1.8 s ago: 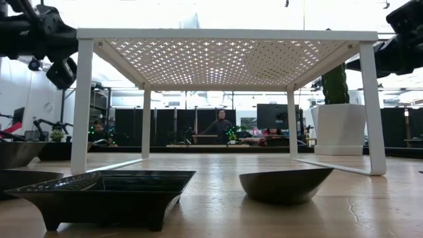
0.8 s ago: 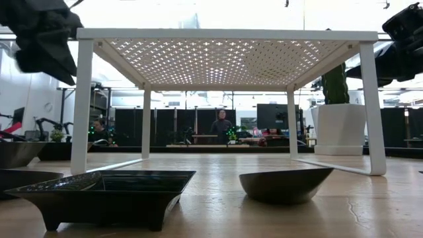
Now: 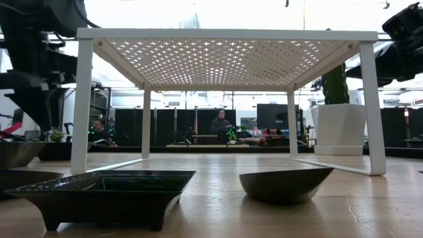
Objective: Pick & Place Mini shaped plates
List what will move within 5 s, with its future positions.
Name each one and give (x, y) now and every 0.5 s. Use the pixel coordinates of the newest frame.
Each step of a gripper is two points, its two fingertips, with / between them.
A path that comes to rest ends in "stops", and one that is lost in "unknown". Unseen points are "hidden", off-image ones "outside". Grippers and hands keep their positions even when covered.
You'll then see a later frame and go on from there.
black faceted mini bowl: (63, 151) (63, 151) (63, 151) (77, 126) (92, 102) (111, 78) (134, 56) (154, 40) (174, 26) (189, 15) (184, 16)
robot's left gripper: (56, 121)/(50, 124) (55, 130)/(49, 134) (54, 139)/(50, 143) (58, 134)/(58, 134) (76, 97)/(76, 97) (115, 57)/(115, 57) (136, 42)/(136, 42) (156, 25)/(156, 25) (174, 12)/(174, 12) (183, 4)/(183, 4) (178, 4)/(178, 4)
robot's right gripper: (346, 75)/(346, 75) (346, 75)/(346, 75) (346, 75)/(346, 75) (346, 75)/(346, 75) (346, 75)/(346, 75) (346, 75)/(346, 75) (346, 75)/(346, 75) (346, 75)/(346, 75) (344, 65)/(344, 65) (347, 14)/(346, 14) outside

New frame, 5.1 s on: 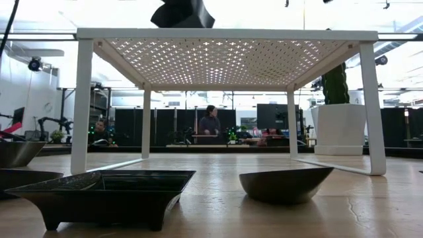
black faceted mini bowl: (183, 16) (184, 14) (184, 13) (186, 10) (192, 8) (202, 9) (226, 15) (256, 22) hidden hidden hidden
robot's left gripper: (174, 6)/(174, 6) (168, 7)/(168, 7) (169, 4)/(169, 4) outside outside outside outside outside outside outside outside
robot's right gripper: outside outside outside outside outside outside (234, 13)/(234, 13) (266, 15)/(266, 15) (277, 32)/(277, 32) (278, 35)/(278, 35) (279, 24)/(273, 26)

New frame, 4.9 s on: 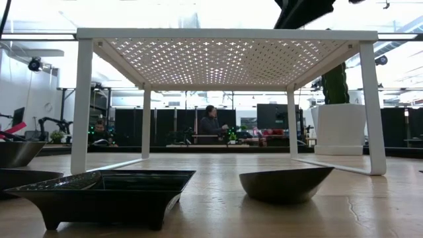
black faceted mini bowl: (12, 154) (12, 154) (12, 154) (12, 154) (12, 154) (12, 153) (13, 153) (11, 131) (19, 74) (37, 37) (74, 15)
robot's left gripper: outside (123, 5)/outside (53, 59)/(36, 55) outside outside outside outside outside outside (19, 7)/(19, 7) outside
robot's right gripper: (280, 33)/(275, 34) (282, 4)/(275, 8) outside/(278, 3) outside outside outside outside outside outside outside outside

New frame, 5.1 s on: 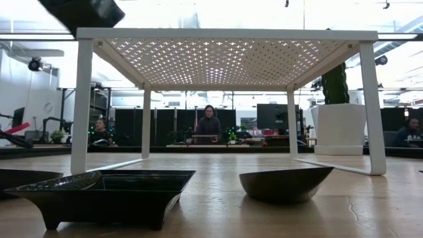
black faceted mini bowl: (82, 11) (122, 12) (159, 12) (186, 6) (194, 3) (202, 3) (218, 8) (237, 10) (256, 14) (266, 25) (274, 34)
robot's left gripper: outside (105, 2)/(105, 2) outside outside outside outside outside outside outside outside outside
robot's right gripper: outside outside outside outside outside outside outside outside outside (269, 10)/(269, 10) (275, 33)/(275, 33)

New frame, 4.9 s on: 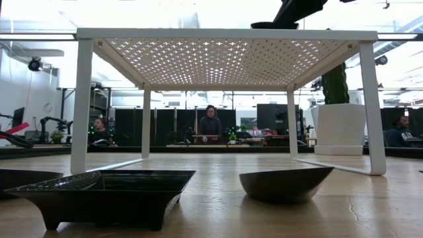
robot's right gripper: (273, 30)/(273, 30) (273, 36)/(273, 36) (274, 39)/(272, 39) (271, 30)/(265, 30) (268, 22)/(262, 22) (268, 23)/(264, 23) (274, 13)/(274, 13) outside outside outside outside

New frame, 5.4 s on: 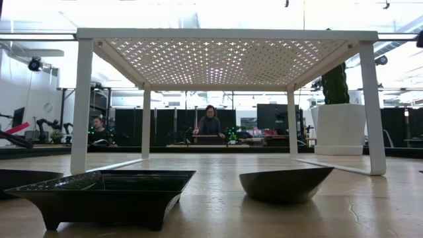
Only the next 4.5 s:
black square mini plate: hidden hidden hidden hidden hidden hidden hidden hidden (364, 15) (334, 17)
robot's right gripper: outside outside outside outside outside outside outside outside (399, 20)/(399, 20) (345, 20)/(345, 20)

